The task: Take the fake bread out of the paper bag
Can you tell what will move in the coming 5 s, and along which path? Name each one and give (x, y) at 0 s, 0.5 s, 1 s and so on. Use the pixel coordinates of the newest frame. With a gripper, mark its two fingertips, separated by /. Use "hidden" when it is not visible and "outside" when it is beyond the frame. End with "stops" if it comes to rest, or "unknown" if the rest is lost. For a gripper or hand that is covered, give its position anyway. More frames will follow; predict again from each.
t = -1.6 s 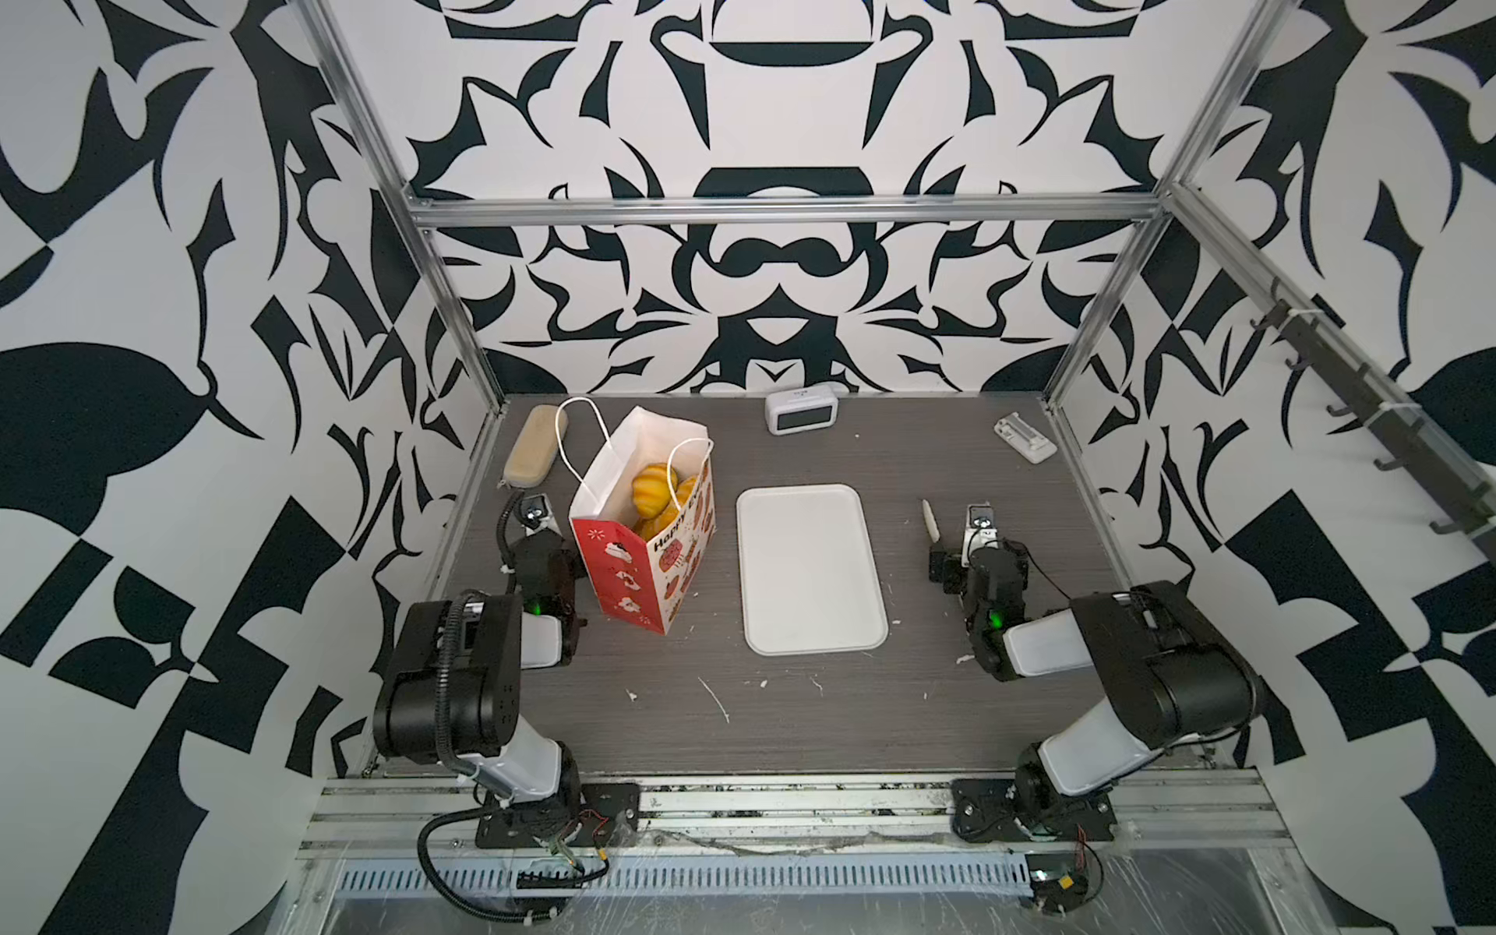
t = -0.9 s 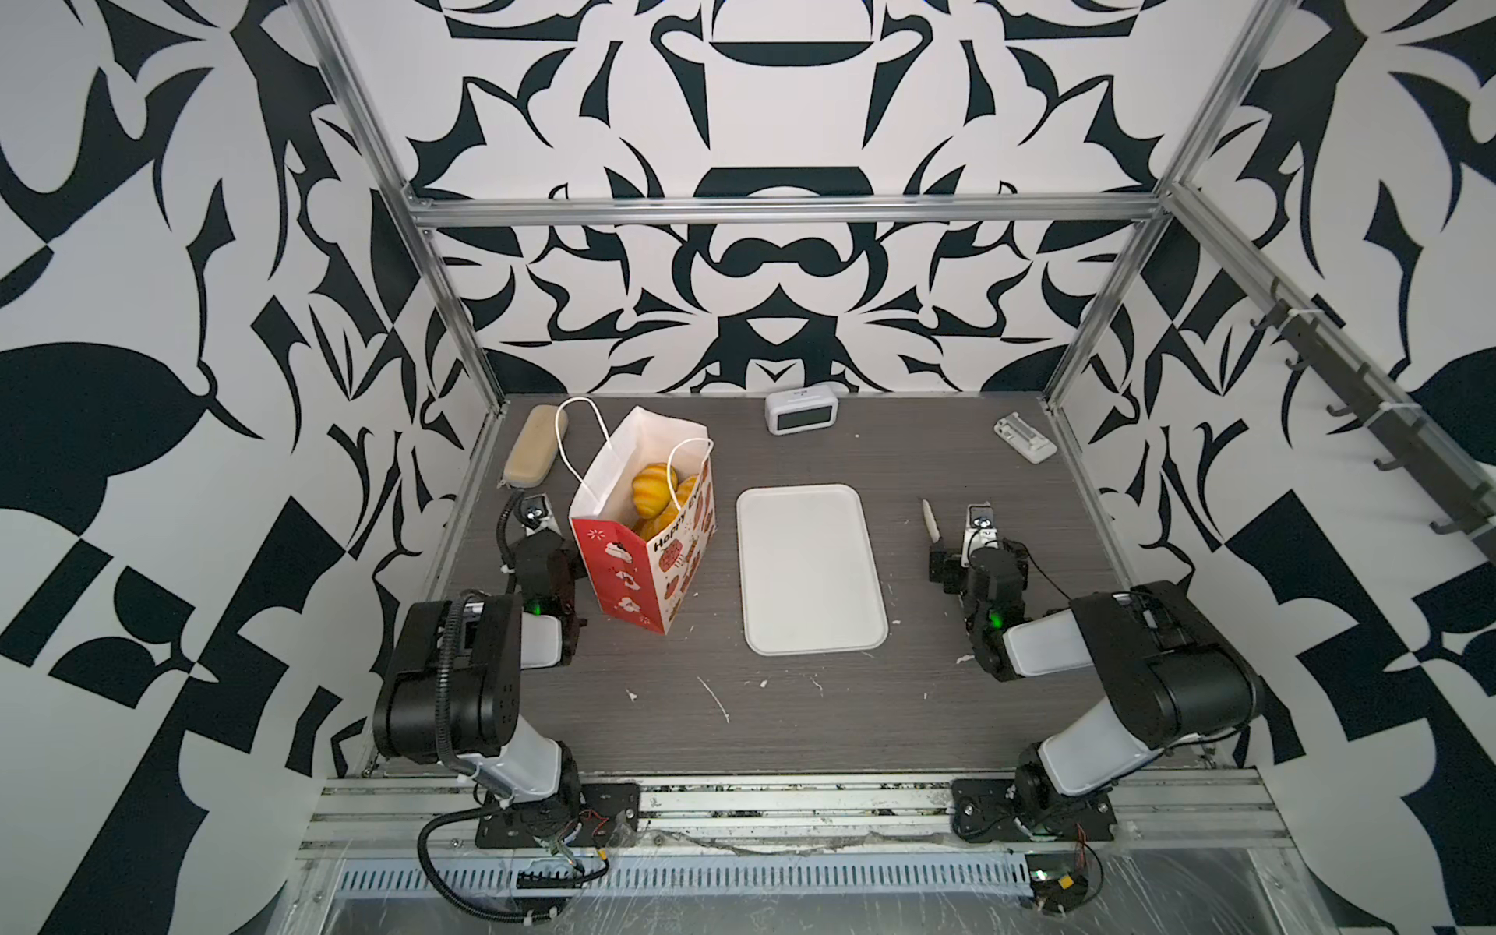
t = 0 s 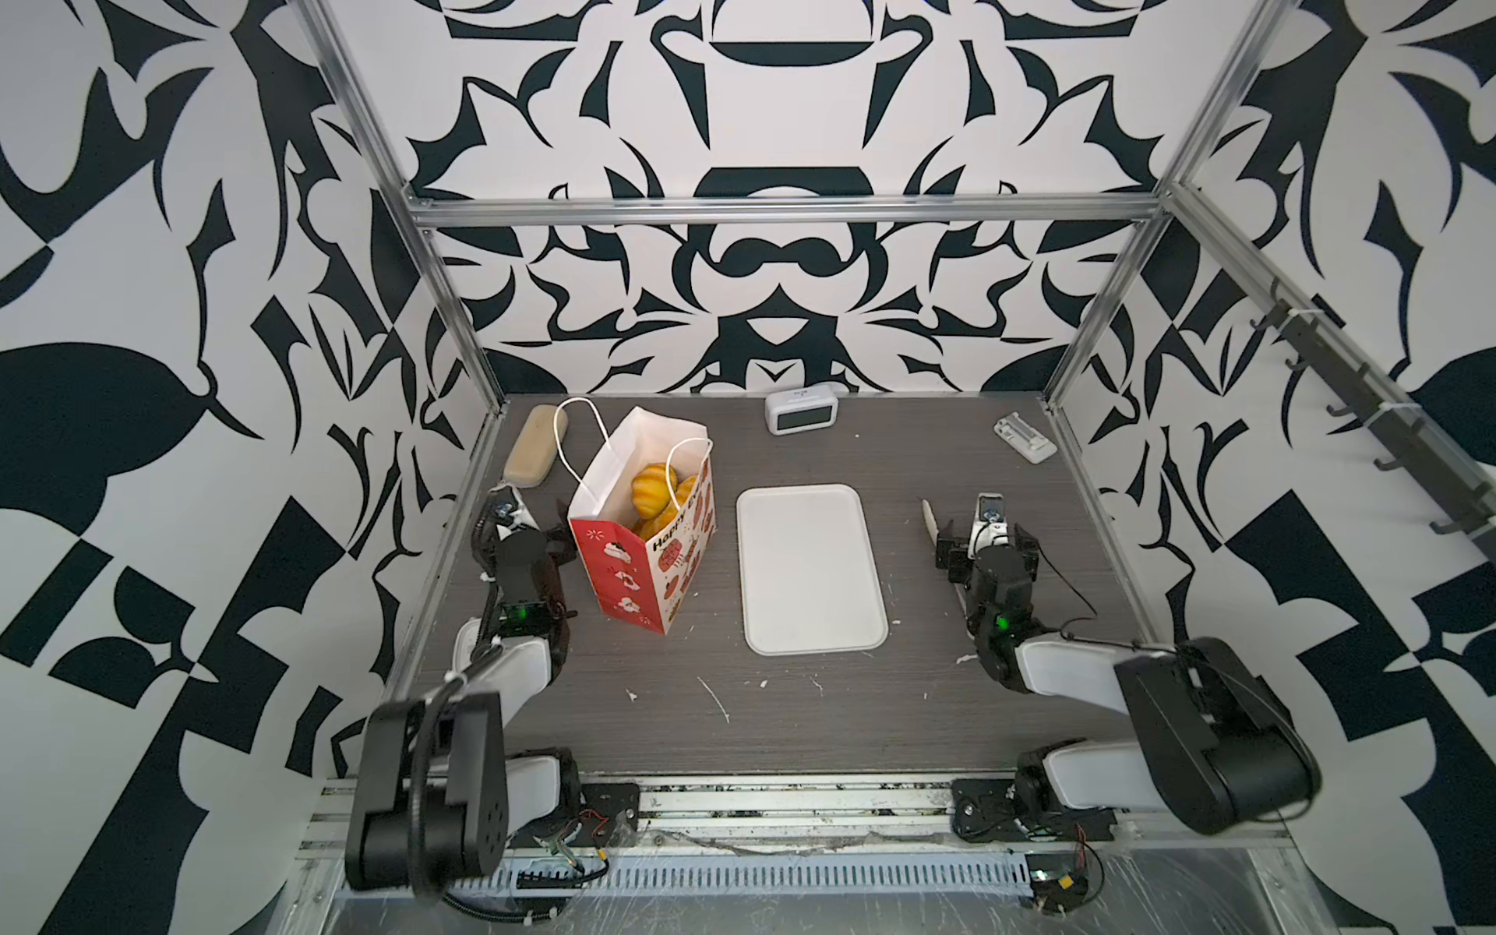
red and white paper bag: (645, 521) (645, 521) (645, 521) (645, 521) (649, 519) (677, 496) (704, 477) (718, 479) (700, 469) (685, 453) (723, 482)
large braided ring bread: (659, 498) (659, 498) (659, 498) (659, 498) (661, 500) (687, 479) (713, 461) (727, 462) (712, 454) (704, 439) (734, 475)
robot's left gripper: (496, 525)/(557, 502) (430, 425)/(500, 401) (545, 470)/(600, 461) (567, 478)/(611, 473) (603, 478)/(605, 478) (663, 452)/(665, 451) (668, 438)/(669, 437) (692, 437)/(694, 437) (656, 399)/(658, 399) (683, 413)/(684, 414) (728, 461)/(729, 462)
robot's right gripper: (952, 524)/(1013, 528) (941, 510)/(1007, 511) (921, 547)/(983, 543) (923, 557)/(986, 553) (924, 558)/(986, 554) (920, 564)/(980, 559) (920, 564)/(979, 560) (919, 567)/(979, 563) stops

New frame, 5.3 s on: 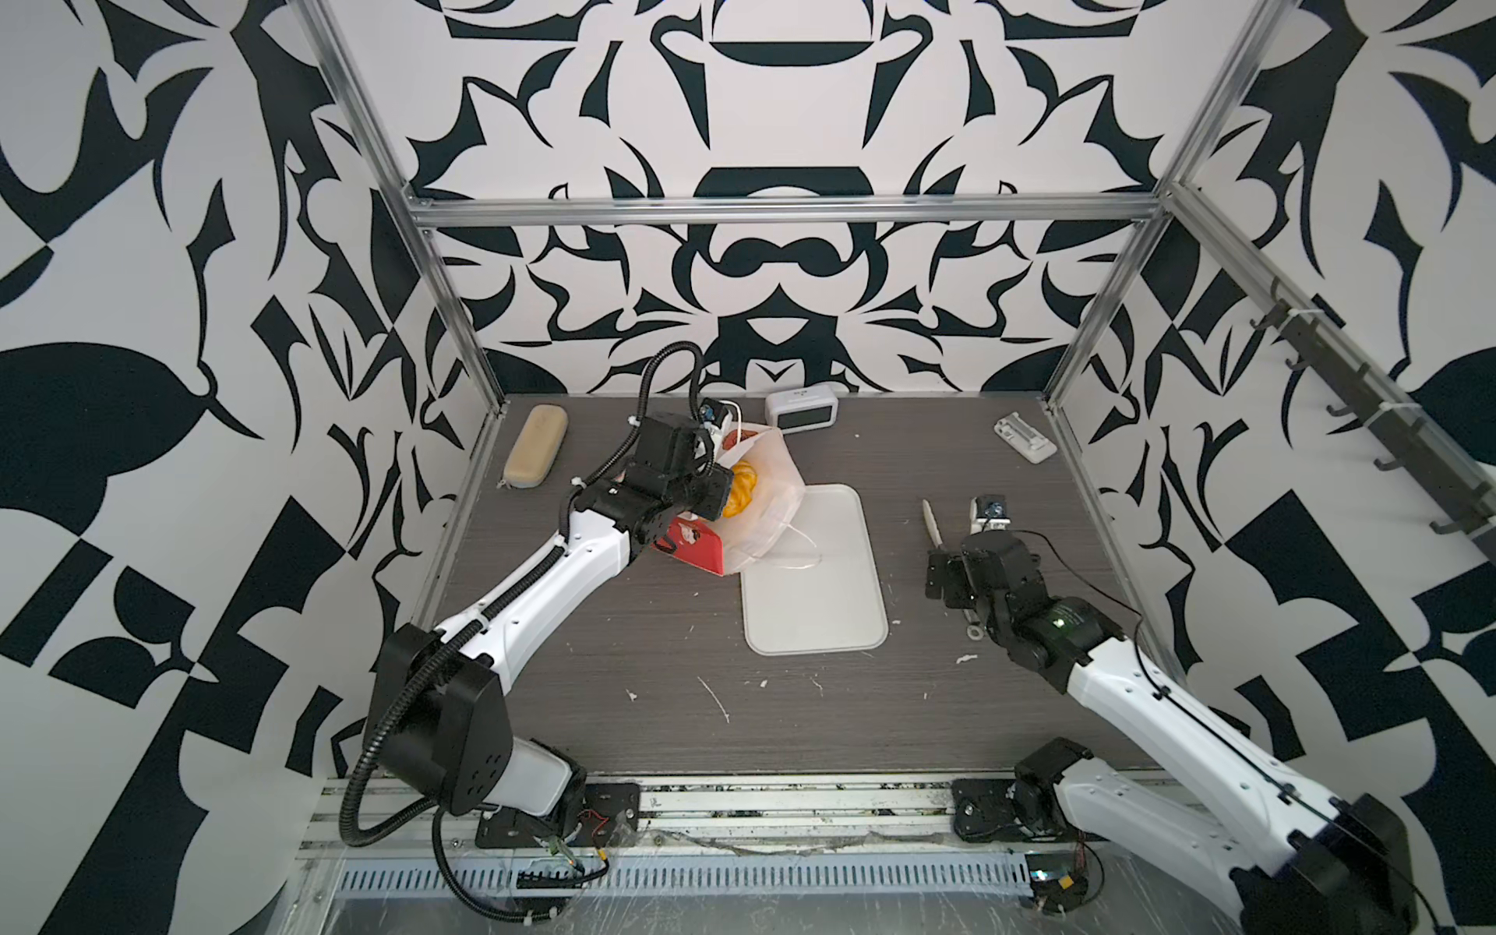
large braided ring bread: (729, 489) (722, 498) (724, 501) (726, 504) (731, 507) (735, 509) (740, 511) (745, 516) stops
metal tongs with cream tips: (963, 561) (963, 561) (964, 561) (965, 561) (905, 580) (829, 603) (817, 597) (822, 592) (828, 593) (820, 594) (804, 590)
robot's left gripper: (718, 471)/(719, 471) (716, 486)/(717, 487) (720, 494)/(721, 495) (723, 495)/(724, 496) (724, 497)/(725, 498) (726, 498)/(727, 499) (729, 498)/(731, 499) (740, 509)/(741, 509) stops
robot's right gripper: (935, 556)/(1002, 559) (952, 582)/(1016, 592) (942, 582)/(1000, 591) (951, 573)/(974, 576) (933, 573)/(942, 573) (816, 610)/(823, 603) (817, 614)/(828, 603) (816, 608)/(830, 596) (823, 610)/(840, 594) (827, 606)/(842, 588) (813, 591)/(825, 564)

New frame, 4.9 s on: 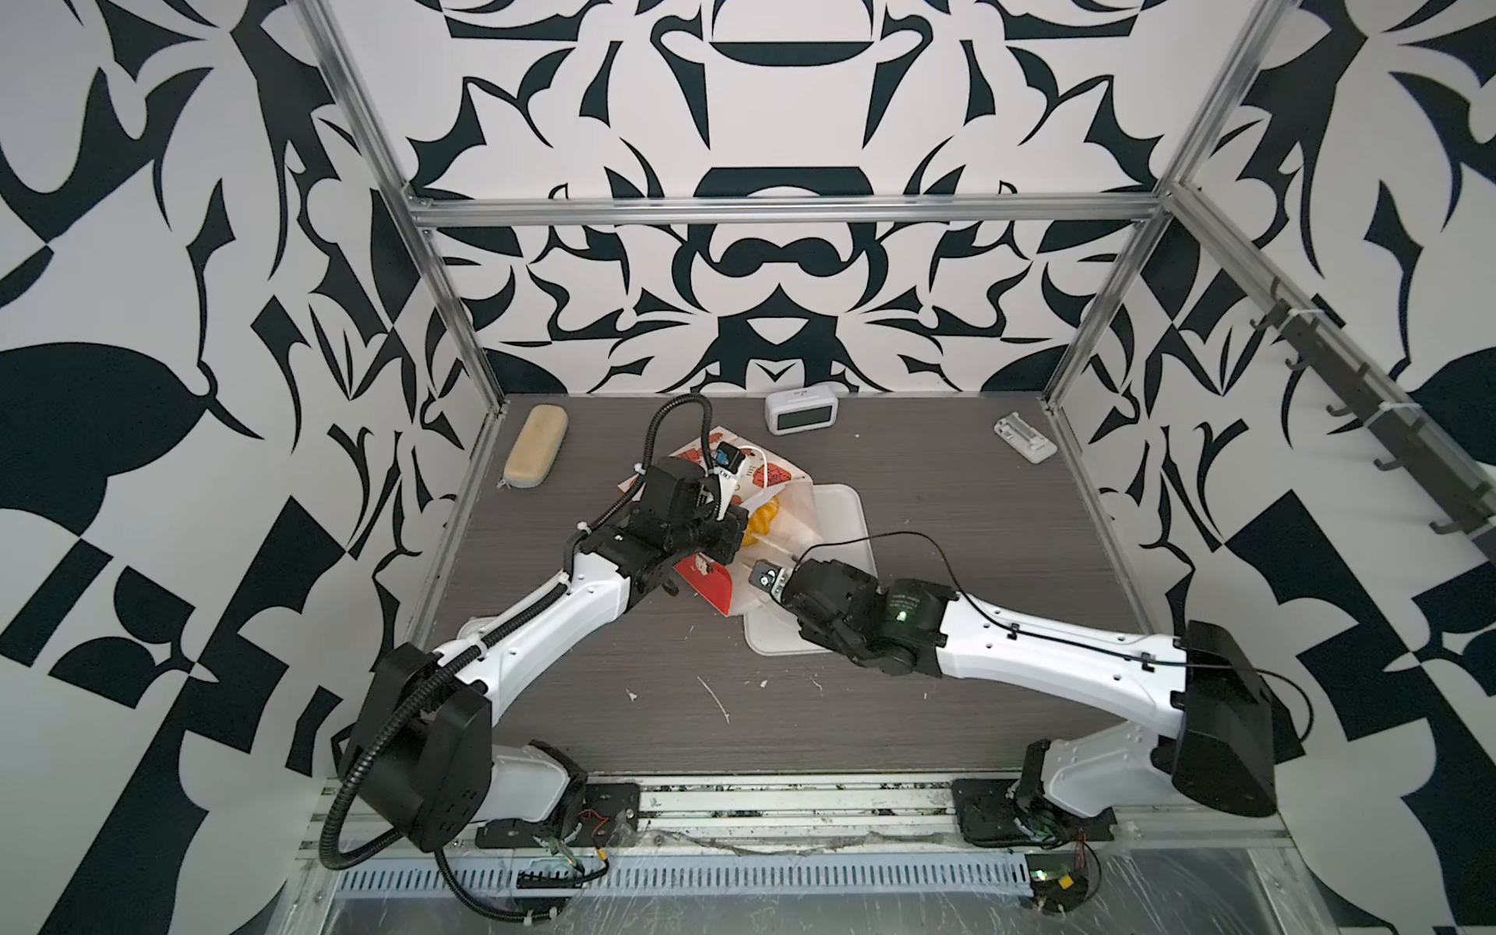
red and white paper bag: (725, 519) (729, 519) (733, 519) (734, 519) (734, 519) (736, 519) (738, 515) (737, 509) (733, 502) (724, 496) (711, 491)
large braided ring bread: (750, 519) (755, 522) (758, 524) (760, 524) (760, 524) (763, 522) (768, 520) (773, 521) (780, 528) (805, 530) (834, 511)
metal tongs with cream tips: (806, 591) (796, 586) (786, 581) (778, 579) (774, 577) (780, 577) (798, 580) (823, 584) (846, 590) (873, 592) (902, 576)
robot's left gripper: (746, 514)/(748, 515) (749, 510)/(750, 511) (750, 514)/(751, 514) (750, 515)/(751, 516) (749, 515)/(751, 516) (748, 514)/(749, 515) (752, 506)/(754, 506) (750, 492)/(752, 493) (743, 478)/(744, 479) (737, 476)/(738, 476) (722, 464)/(723, 464)
robot's right gripper: (814, 598)/(826, 572) (813, 582)/(822, 553) (810, 586)/(814, 557) (811, 585)/(813, 558) (806, 569)/(808, 546) (812, 565)/(814, 548) (830, 565)/(833, 549) (848, 578)/(852, 561) (865, 591)/(869, 573) (893, 599)/(898, 581) (923, 594)/(932, 577)

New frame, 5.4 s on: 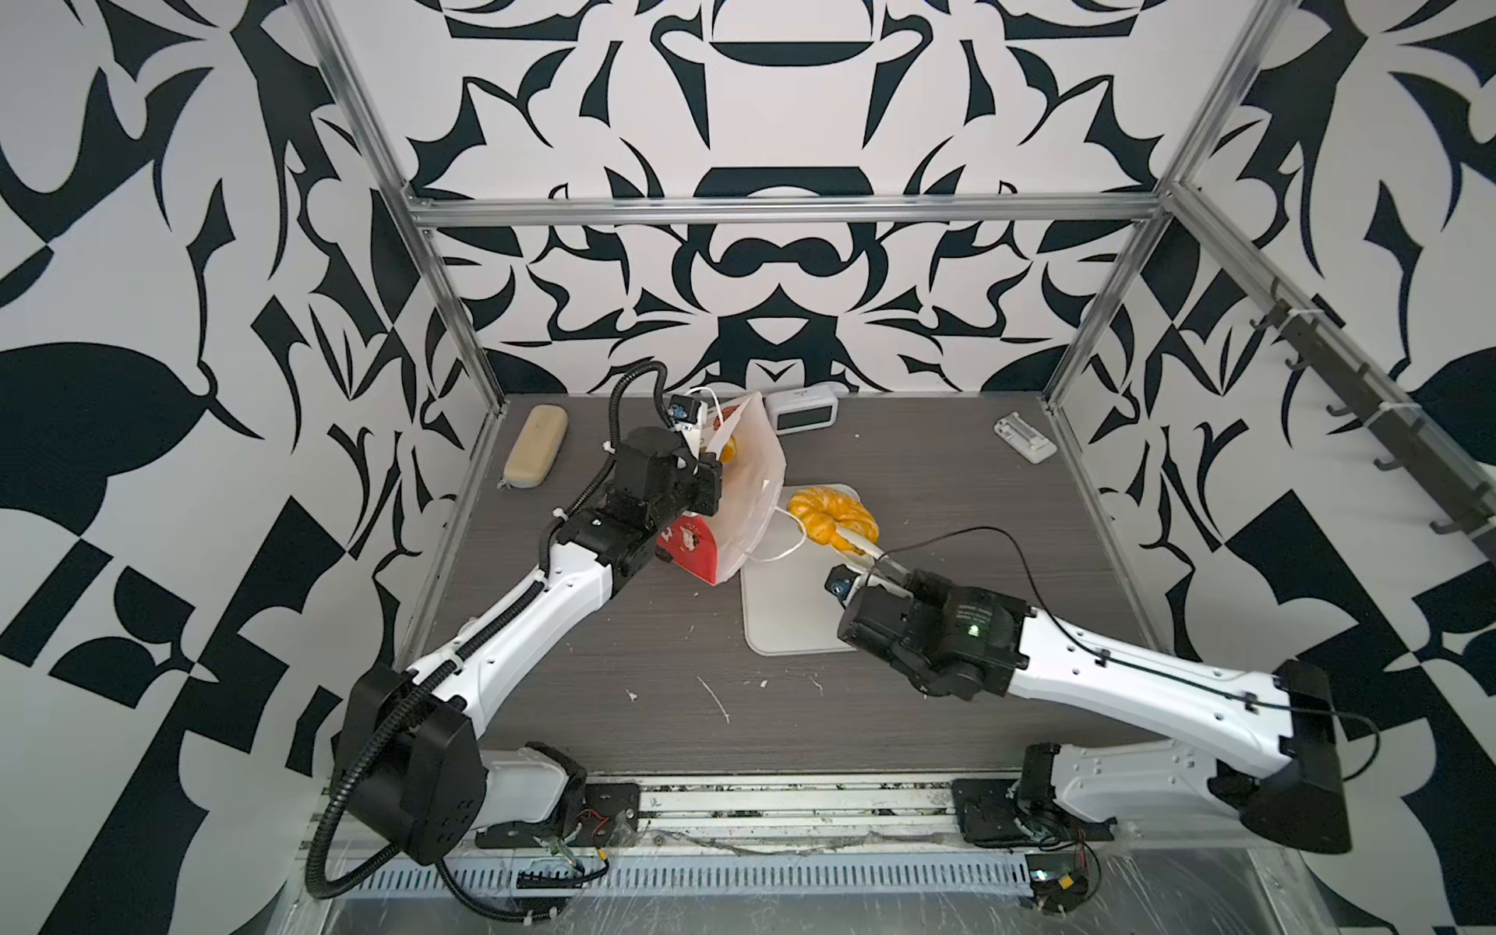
metal tongs with cream tips: (893, 580) (870, 587) (858, 587) (859, 584) (866, 581) (880, 574) (882, 579) (877, 610) (882, 598) (887, 588) (884, 576)
robot's right gripper: (912, 596)/(920, 579) (887, 594)/(895, 579) (879, 593)/(886, 578) (880, 590)/(888, 575) (868, 593)/(886, 570) (868, 589)/(891, 569) (879, 577)/(899, 564) (870, 628)/(886, 617) (876, 617)/(894, 606) (870, 606)/(888, 596) (894, 575)/(912, 565)

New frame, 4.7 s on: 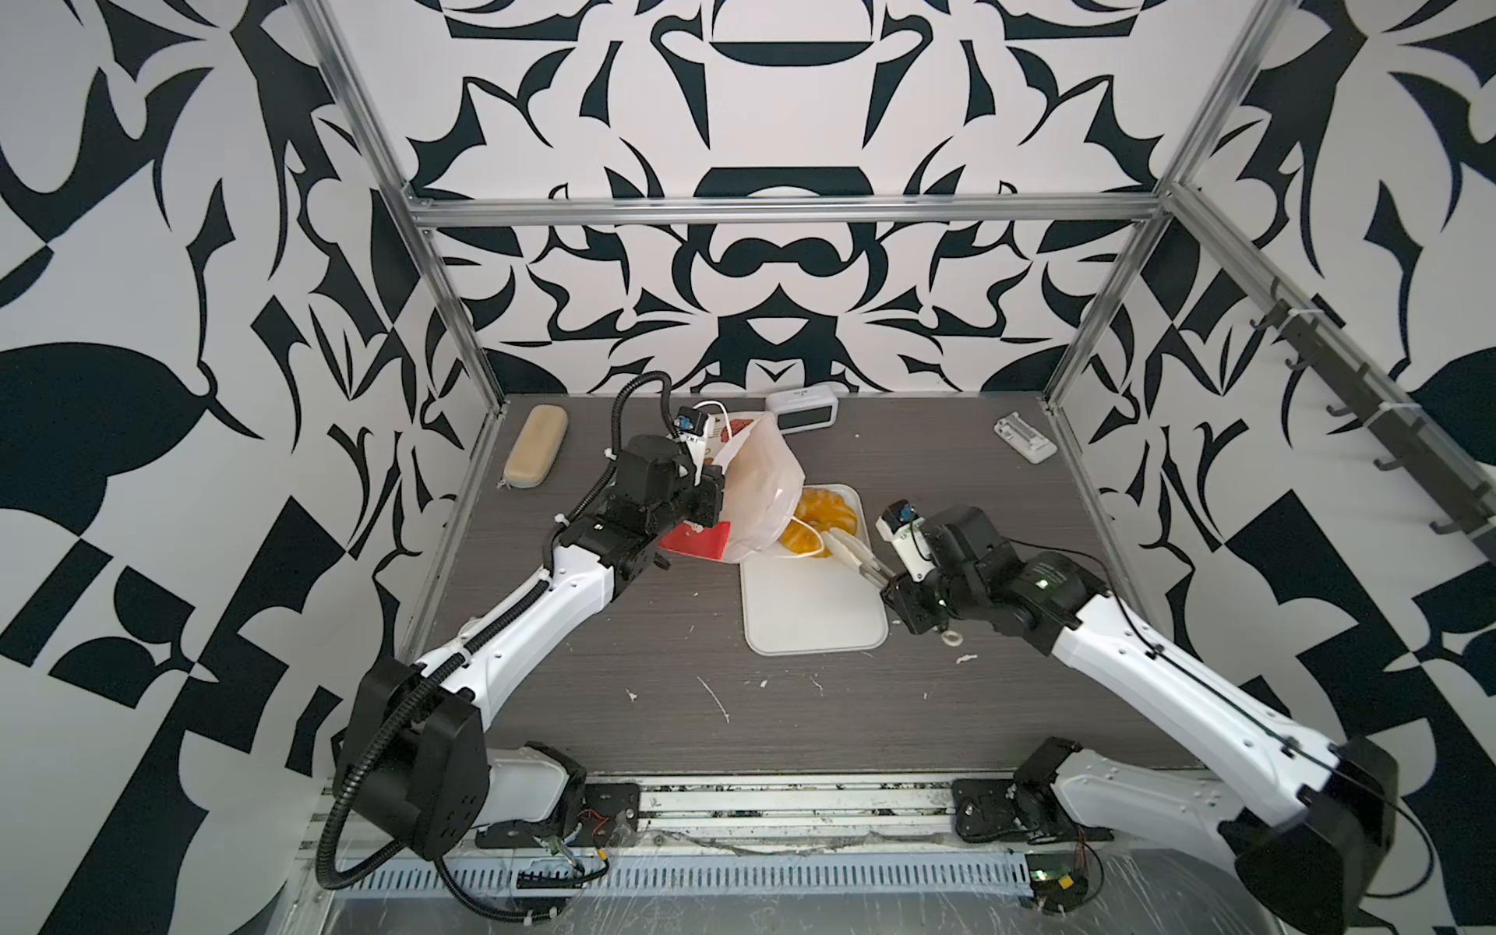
small round bread: hidden hidden hidden hidden hidden hidden hidden (733, 496) (743, 497) (778, 493) (827, 503)
metal tongs with cream tips: (891, 584) (880, 571) (825, 577) (796, 558) (775, 545) (768, 541) (760, 537) (782, 537) (815, 538) (855, 549) (895, 562)
robot's right gripper: (882, 595)/(900, 586) (879, 579)/(896, 569) (819, 591)/(834, 577) (791, 556)/(807, 536) (773, 532)/(790, 512) (774, 525)/(791, 507) (776, 525)/(785, 515) (789, 539)/(798, 530) (813, 554)/(823, 544) (852, 564)/(863, 555) (907, 589)/(918, 580)

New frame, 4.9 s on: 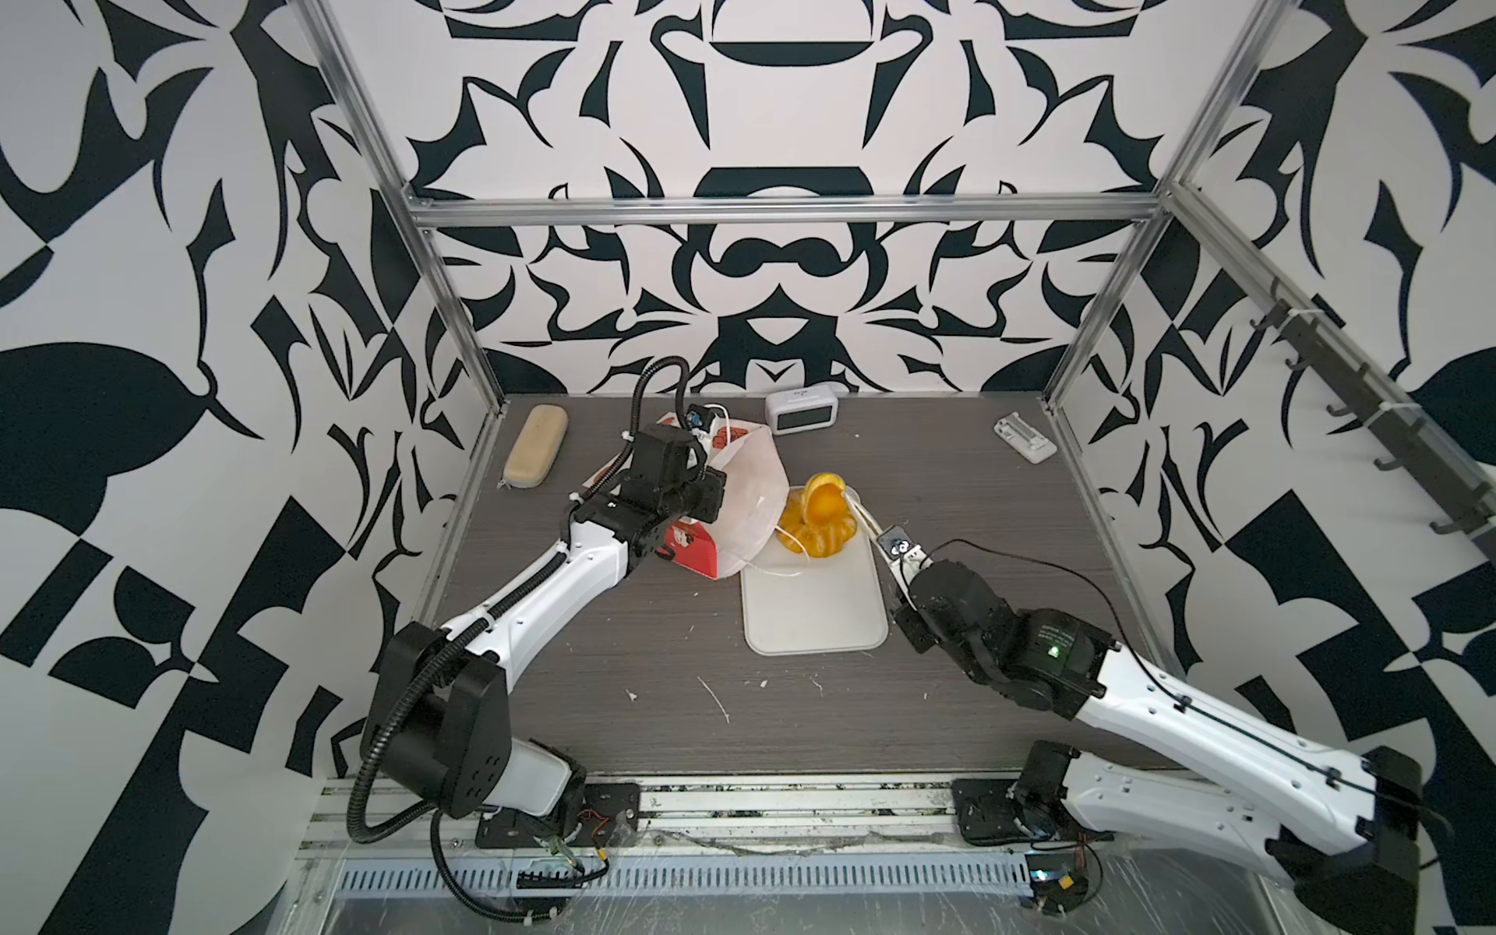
small round bread: (825, 498) (832, 525) (839, 552) (841, 563) (829, 571) (819, 586) (816, 605) (817, 618) (833, 603) (840, 594) (841, 591)
metal tongs with cream tips: (895, 556) (896, 583) (897, 609) (892, 621) (880, 631) (870, 648) (861, 667) (846, 677) (870, 658) (875, 638) (853, 606)
robot's right gripper: (898, 579)/(910, 571) (914, 601)/(926, 591) (913, 619)/(923, 610) (905, 622)/(915, 612) (889, 632)/(898, 622) (868, 660)/(884, 641) (859, 691)/(877, 673) (833, 688)/(848, 673) (866, 668)/(881, 658) (868, 650)/(884, 640) (862, 616)/(877, 607)

